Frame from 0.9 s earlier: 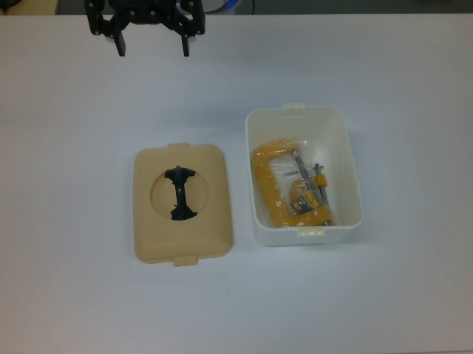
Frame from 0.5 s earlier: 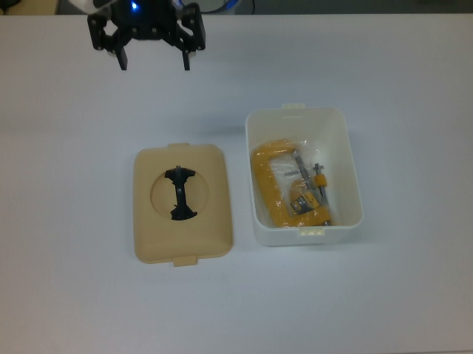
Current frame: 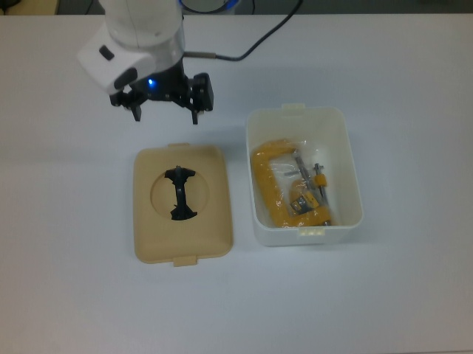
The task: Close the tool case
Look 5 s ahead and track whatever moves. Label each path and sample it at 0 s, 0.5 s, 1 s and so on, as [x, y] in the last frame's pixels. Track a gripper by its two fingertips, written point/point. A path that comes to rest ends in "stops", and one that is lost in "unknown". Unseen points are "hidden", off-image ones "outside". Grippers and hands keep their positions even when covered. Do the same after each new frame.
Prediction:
tan case lid with black handle: [183, 204] [183, 204] [183, 204] [183, 204] [183, 204] [179, 205] [167, 188] [167, 157] [204, 151] [248, 148] [271, 151]
gripper: [142, 118]/[194, 121] [151, 157]/[200, 162] [154, 171]/[200, 177] [156, 176]/[198, 181] [164, 181]/[191, 184] [177, 184]/[182, 184] [167, 168]/[172, 169] [155, 121]/[161, 122] [201, 121]/[207, 122] [245, 119]/[251, 119] [273, 120]/[279, 119]

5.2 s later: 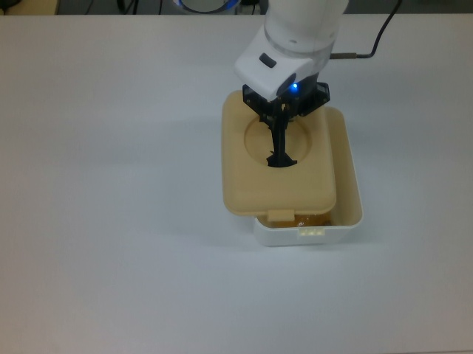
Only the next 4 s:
tan case lid with black handle: [278, 153] [299, 164] stops
gripper: [277, 125]/[283, 125] [296, 137]/[302, 138] [298, 137]/[313, 137] [287, 130]/[329, 130] [238, 63]/[295, 64] [149, 50]/[207, 55] [102, 37]/[161, 45] [91, 23]/[151, 31] [84, 32]/[143, 40]

